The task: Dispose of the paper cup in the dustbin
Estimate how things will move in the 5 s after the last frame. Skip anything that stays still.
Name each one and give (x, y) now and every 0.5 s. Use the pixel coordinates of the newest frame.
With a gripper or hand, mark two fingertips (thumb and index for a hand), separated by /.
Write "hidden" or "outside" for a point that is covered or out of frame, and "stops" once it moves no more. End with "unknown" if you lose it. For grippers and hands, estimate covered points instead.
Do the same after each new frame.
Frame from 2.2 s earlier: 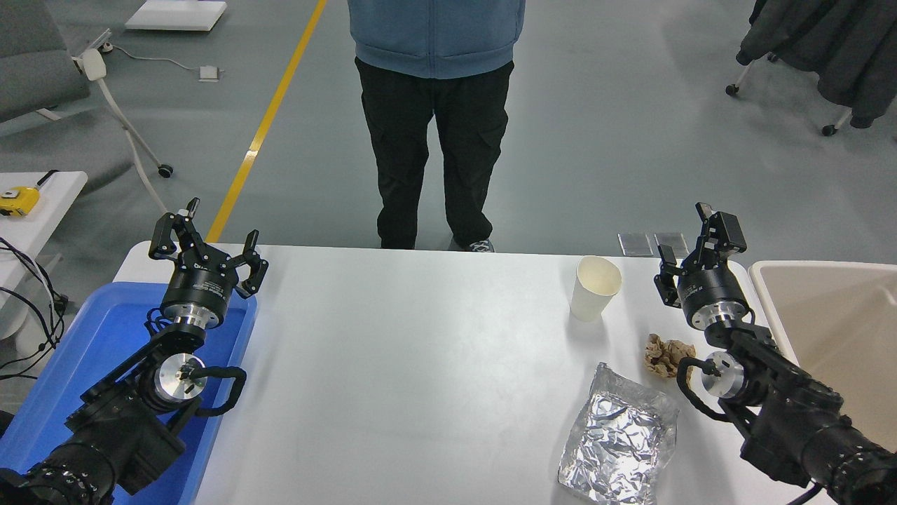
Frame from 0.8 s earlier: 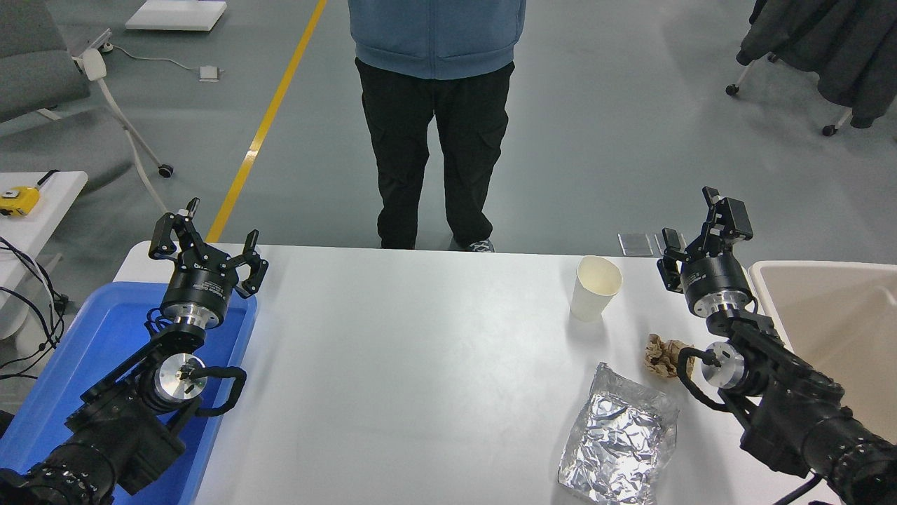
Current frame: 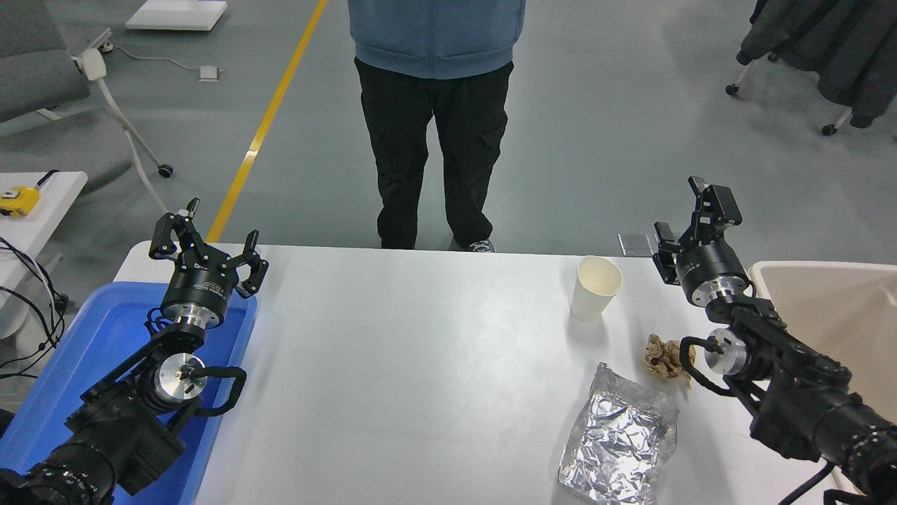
white paper cup: (594, 288) (594, 288) (594, 288) (594, 288) (594, 288) (594, 288) (594, 288) (592, 286) (586, 283) (599, 248) (616, 207)
robot's right gripper: (698, 177)/(665, 217) (666, 162)/(649, 209) (625, 169)/(645, 211) (606, 220)/(649, 235) (591, 258)/(637, 262) (594, 271)/(640, 274) (588, 278)/(619, 279) (600, 280)/(600, 280) (603, 274)/(603, 274) (594, 254)/(594, 254) (627, 198)/(627, 198)

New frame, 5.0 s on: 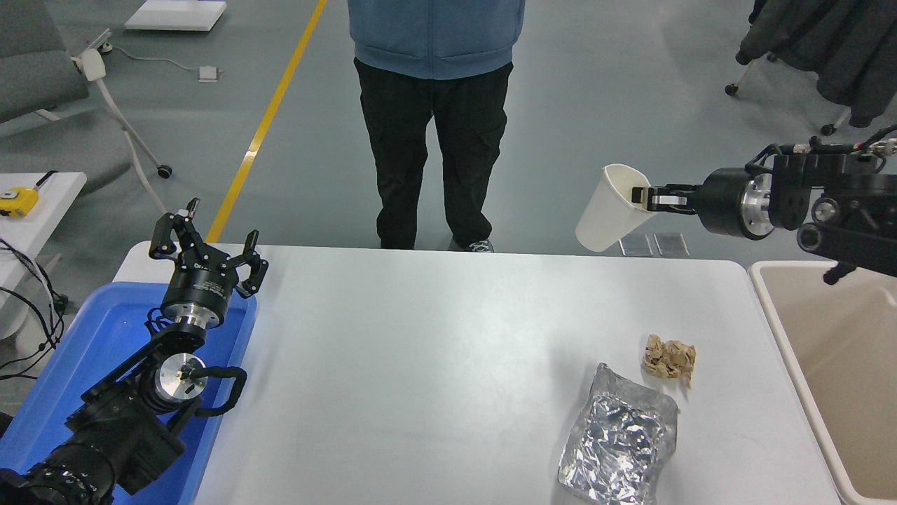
white paper cup: (615, 208) (631, 190) (719, 207) (833, 255) (891, 317) (896, 351) (896, 355) (896, 375) hidden hidden hidden
human hand: outside outside outside outside (8, 129)/(28, 130) (23, 141)/(42, 143) (24, 139)/(45, 144) (24, 141)/(48, 154) (24, 136)/(43, 160) (2, 133)/(27, 149) outside
robot's right gripper: (627, 199)/(627, 199) (644, 173)/(644, 173) (729, 187)/(729, 187) (852, 250)/(852, 250) outside outside outside outside outside outside outside

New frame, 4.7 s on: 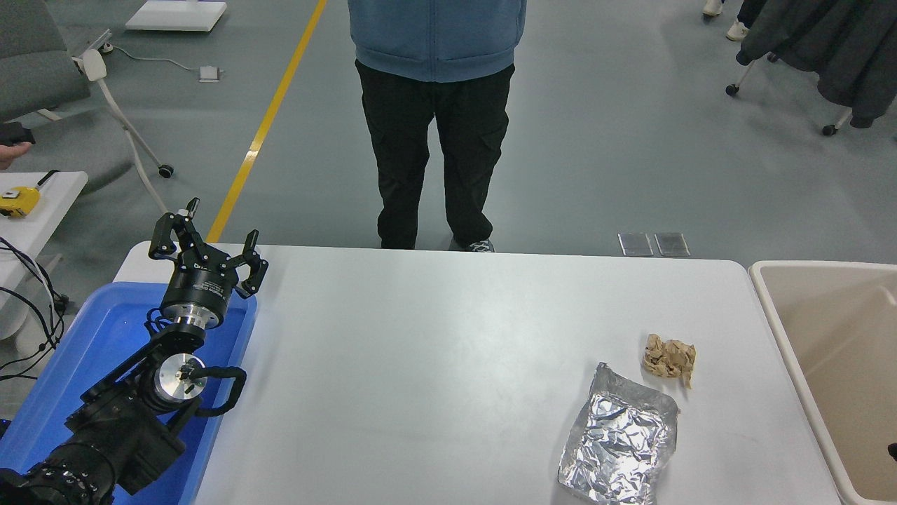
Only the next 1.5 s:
robot's right gripper: outside (871, 267)/(868, 319) (810, 198)/(777, 245) (742, 170)/(698, 211)

